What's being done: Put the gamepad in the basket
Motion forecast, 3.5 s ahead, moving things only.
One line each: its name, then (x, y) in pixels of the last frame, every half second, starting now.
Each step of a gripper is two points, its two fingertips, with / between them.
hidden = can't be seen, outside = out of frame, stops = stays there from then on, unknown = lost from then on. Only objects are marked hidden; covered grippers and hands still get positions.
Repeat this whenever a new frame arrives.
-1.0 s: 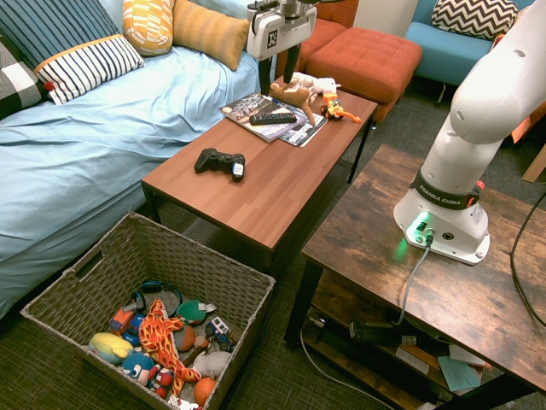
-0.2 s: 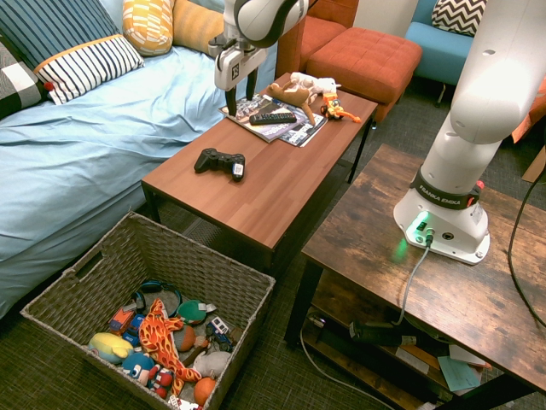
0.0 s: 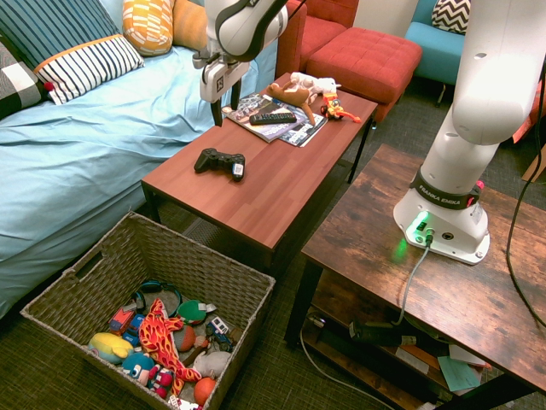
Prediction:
black gamepad: (220, 163) (220, 163) (220, 163) (220, 163) (219, 162) (191, 151) (154, 215) (164, 272)
robot gripper: (218, 126)/(234, 110) (210, 156)/(224, 138) (214, 173)/(229, 156) (215, 175)/(229, 158) (214, 171)/(228, 158) (189, 160)/(201, 146) (152, 225)/(165, 210) (158, 282)/(172, 267)

